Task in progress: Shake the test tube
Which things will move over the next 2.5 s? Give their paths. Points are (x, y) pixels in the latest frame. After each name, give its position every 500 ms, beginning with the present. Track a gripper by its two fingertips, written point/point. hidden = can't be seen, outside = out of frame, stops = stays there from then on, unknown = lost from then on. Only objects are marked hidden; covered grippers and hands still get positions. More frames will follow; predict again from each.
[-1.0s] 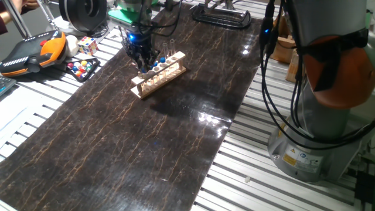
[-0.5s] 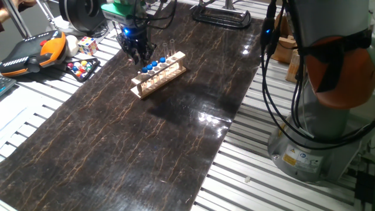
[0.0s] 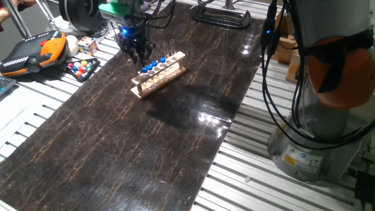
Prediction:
gripper: (136, 62)/(141, 64) (138, 61)/(138, 61) (139, 54)/(139, 54) (140, 52)/(140, 52) (141, 50)/(141, 50) (143, 48)/(143, 48)

